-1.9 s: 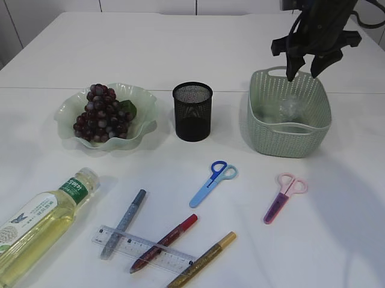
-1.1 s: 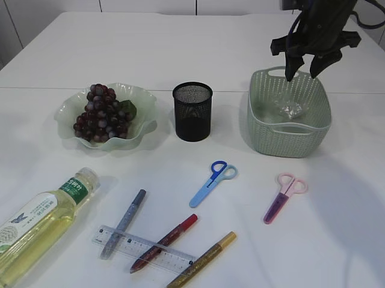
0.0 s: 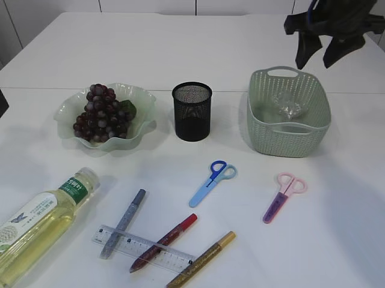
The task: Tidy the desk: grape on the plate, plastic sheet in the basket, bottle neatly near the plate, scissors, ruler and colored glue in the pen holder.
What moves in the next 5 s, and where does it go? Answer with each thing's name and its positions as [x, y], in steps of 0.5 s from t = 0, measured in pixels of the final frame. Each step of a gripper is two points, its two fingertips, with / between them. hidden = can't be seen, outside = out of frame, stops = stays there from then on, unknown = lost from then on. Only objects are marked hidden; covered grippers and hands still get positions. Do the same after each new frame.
robot's left gripper: outside/[9, 110] outside/[22, 123] [3, 158]/[34, 172] [12, 168]/[40, 185] [19, 173]/[48, 190] [30, 190]/[60, 207] [36, 191]/[65, 208] [41, 203]/[69, 220] [45, 216]/[71, 233] [47, 218]/[68, 232] [49, 219]/[68, 231]
robot's right gripper: [297, 65]/[322, 63] [347, 74]/[378, 76] outside outside outside stops

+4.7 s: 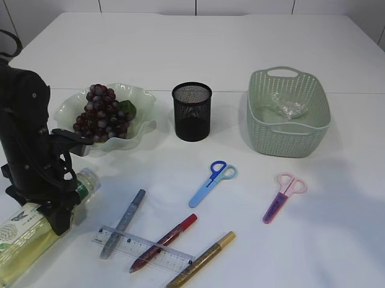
bottle of yellow tea: [37, 229] [37, 228] [44, 203] [33, 193] [35, 163] [41, 131] [47, 106] [54, 120] [61, 133] [70, 137] [72, 138]
robot's left gripper: [48, 218]/[67, 231] [49, 219]/[69, 230] [57, 191]/[81, 198] [38, 185]/[65, 189] [44, 150]/[71, 152] [50, 111]/[77, 115] [51, 93]/[77, 97] [49, 99]/[76, 103] [64, 122]/[89, 127] [77, 127]/[101, 131] [77, 125]/[101, 130]

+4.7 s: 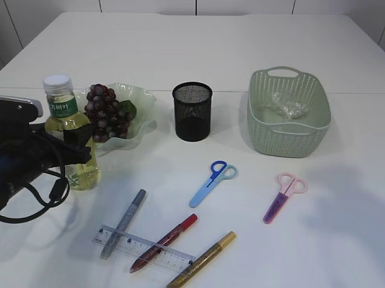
robot's left gripper: [78, 125]/[101, 129] [76, 125]/[100, 129] [77, 125]/[104, 130] [77, 126]/[105, 131] [76, 117]/[107, 123] [64, 99]/[97, 106] [52, 90]/[86, 96] [21, 69]/[55, 75] outside/[14, 67] [41, 47]/[72, 63] [103, 82]/[127, 95]

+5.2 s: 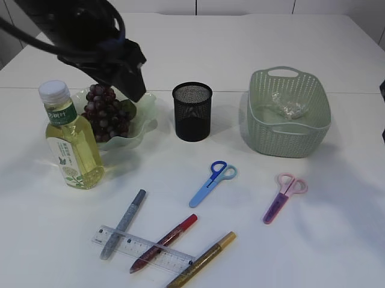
robot's left gripper: [126, 86]/[149, 97] [175, 108]/[194, 119] [202, 152]/[220, 163] [206, 175]/[223, 186] [214, 171]/[232, 181] [216, 170]/[233, 181] [214, 178]/[231, 189] [214, 181]/[230, 192] [214, 181]/[229, 191] [215, 182]/[230, 192] [216, 184]/[232, 193]
robot's right gripper: outside [379, 153]/outside [368, 166]/outside stops

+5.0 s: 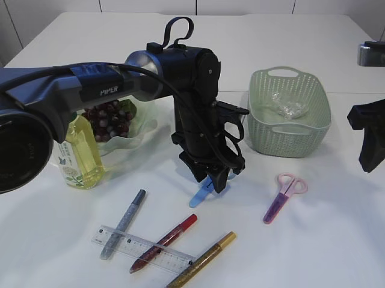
blue scissors: [213, 182] [213, 182] [213, 182] [213, 182] [213, 182] [213, 182] [213, 182] [213, 182] [212, 183] [209, 185] [206, 187]
robot's left gripper: [216, 184]/[232, 193] [212, 191]/[228, 201] [212, 192]/[227, 200] [212, 191]/[226, 200] [209, 190]/[223, 199] [210, 192]/[224, 202] [210, 192]/[222, 201] [209, 191]/[220, 199] [208, 192]/[216, 198] stops

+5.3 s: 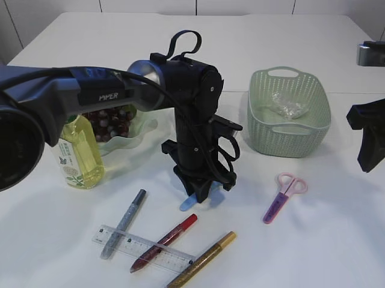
blue scissors: [205, 188] [202, 183] [202, 170] [204, 152] [205, 133] [208, 112] [211, 95] [214, 90] [218, 89] [224, 87] [229, 82]
robot's left gripper: [204, 200]/[210, 204] [202, 198]/[208, 203] [204, 189]/[210, 193] [206, 179]/[212, 183] [207, 147]/[214, 150] [208, 122]/[215, 125] [209, 110]/[217, 113] [213, 104]/[221, 106] [217, 103]/[226, 106] [220, 104]/[229, 106] [229, 96]/[238, 98]
robot's right gripper: [365, 165]/outside [364, 166]/outside [361, 166]/outside [350, 166]/[382, 167] [334, 153]/[358, 157] [299, 116]/[320, 124] [273, 75]/[290, 87] [252, 61]/[266, 76] [241, 51]/[253, 67] [241, 50]/[253, 65] [238, 50]/[250, 66]

